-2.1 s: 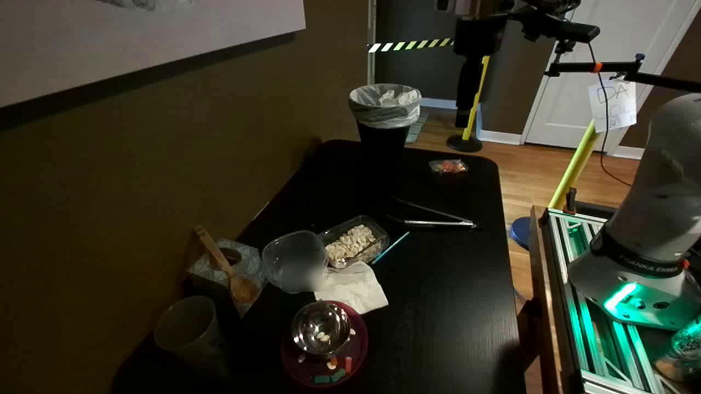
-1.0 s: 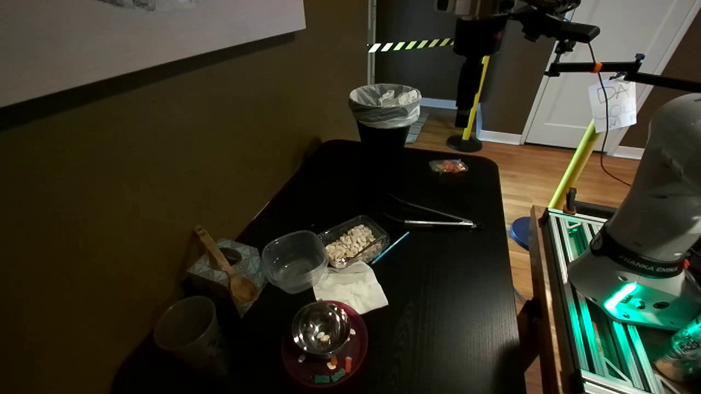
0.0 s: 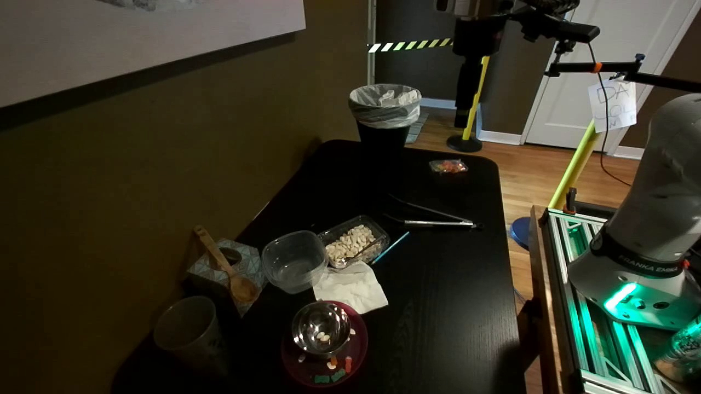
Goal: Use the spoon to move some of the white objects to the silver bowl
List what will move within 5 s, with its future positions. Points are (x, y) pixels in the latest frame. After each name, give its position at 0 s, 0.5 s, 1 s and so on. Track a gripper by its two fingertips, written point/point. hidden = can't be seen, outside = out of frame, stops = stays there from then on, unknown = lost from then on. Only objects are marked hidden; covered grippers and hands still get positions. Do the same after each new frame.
gripper: (464, 109)/(460, 126) (419, 121)/(422, 134) (400, 139)/(404, 144) (400, 137)/(404, 141) (387, 136)/(385, 140) (377, 169)/(371, 172) (374, 172)/(368, 173) (366, 198)/(368, 197) (358, 213)/(361, 214) (364, 217)/(370, 218) (369, 218)/(378, 220)

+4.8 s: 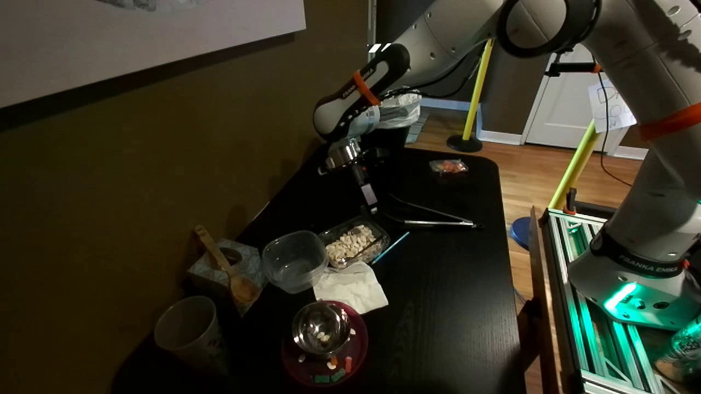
gripper: (370, 219)/(378, 221) (364, 219)/(374, 222) (359, 226)/(369, 231) (359, 226)/(369, 231) (359, 228)/(369, 233) (360, 231)/(371, 236) (360, 231)/(371, 236) (363, 228)/(373, 233) (373, 224)/(382, 228) (379, 228)/(389, 231) (367, 226)/(375, 233)

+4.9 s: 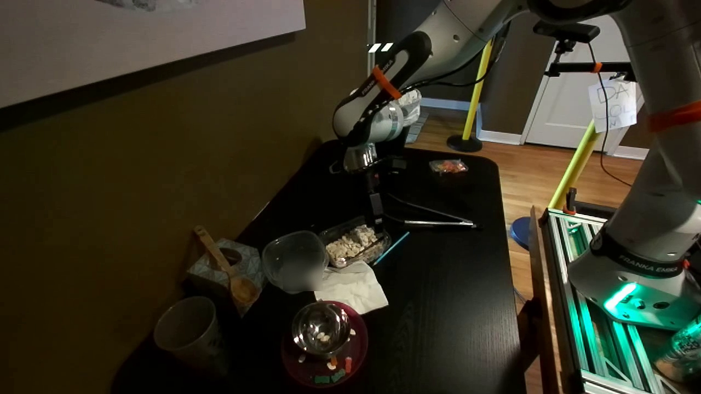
metal spoon: (357, 253) (357, 253) (357, 253) (357, 253) (357, 253) (357, 253) (357, 253) (357, 253) (356, 249) (351, 235) (358, 226)
gripper: (373, 227)/(382, 232) (364, 225)/(368, 238) (367, 227)/(370, 241) (368, 232)/(369, 243) (369, 232)/(370, 240) (374, 233)/(375, 239) (378, 236)/(380, 242) (379, 240)/(380, 244) (379, 242)/(379, 242) (372, 229)/(372, 229) (377, 217)/(377, 218)

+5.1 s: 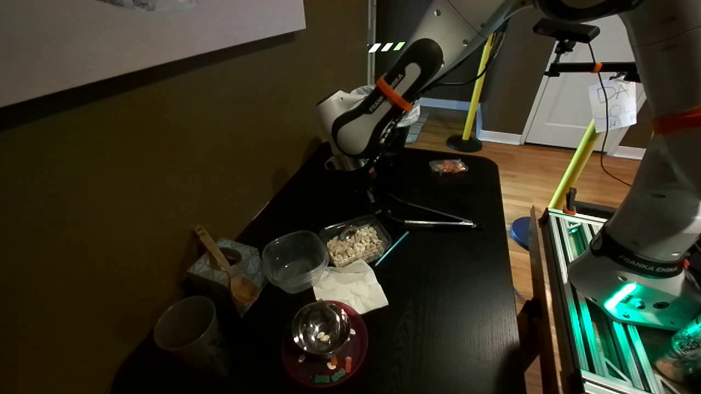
metal spoon: (361, 224) (374, 217) (386, 209) (397, 204) (398, 208) (390, 225) (376, 232) (367, 228) (364, 217) (366, 216) (374, 221)
clear container of white seeds: (355, 243) (361, 240) (366, 236) (370, 234) (370, 234) (371, 234) (369, 233) (367, 230) stops
gripper: (382, 216)/(382, 217) (394, 199)/(394, 200) (412, 186)/(412, 186) (407, 193)/(408, 194) (399, 201)/(400, 202) (398, 215)/(399, 216) (395, 225)/(395, 226) (392, 223)/(393, 224) (388, 209)/(388, 209) (394, 202)/(394, 203) (388, 219)/(388, 220)

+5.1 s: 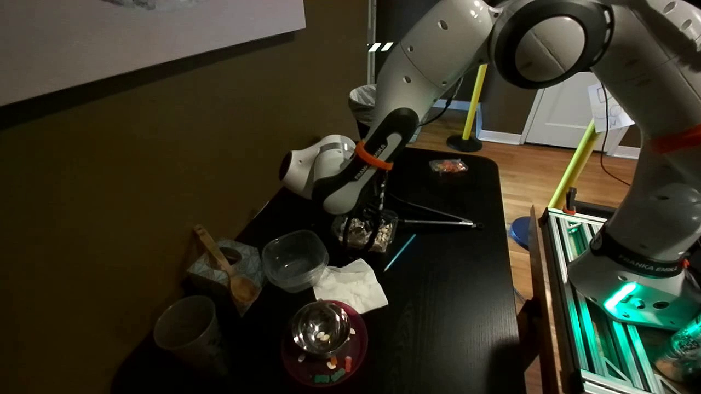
metal spoon: (375, 222) (379, 226) (382, 229) (386, 232) (390, 235) (388, 237) (387, 239) (385, 240) (383, 236) (378, 229) (372, 213)
clear container of white seeds: (366, 229) (368, 232) (371, 235) (375, 238) (378, 241) stops
gripper: (388, 220)/(388, 221) (392, 223)/(392, 224) (399, 224)/(400, 225) (410, 223)/(411, 223) (414, 224)/(414, 224) (413, 229)/(413, 230) (411, 225)/(411, 225) (413, 225)/(413, 224) (415, 226)/(415, 226) (406, 220)/(406, 219) (397, 205)/(397, 205)

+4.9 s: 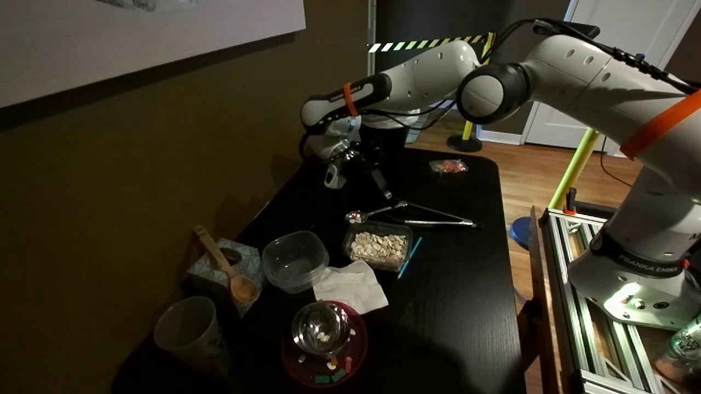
metal spoon: (372, 212) (372, 214) (377, 215) (382, 218) (392, 220) (411, 236) (422, 244) (418, 255) (402, 270) (380, 285) (356, 295)
gripper: (397, 207)/(397, 206) (397, 209)/(397, 209) (400, 209)/(400, 208) (405, 211)/(405, 210) (417, 213)/(418, 212) (436, 229)/(437, 228) (450, 236)/(451, 235) (447, 246)/(447, 245) (439, 268)/(440, 267) (416, 288)/(416, 287) (391, 300)/(391, 300)

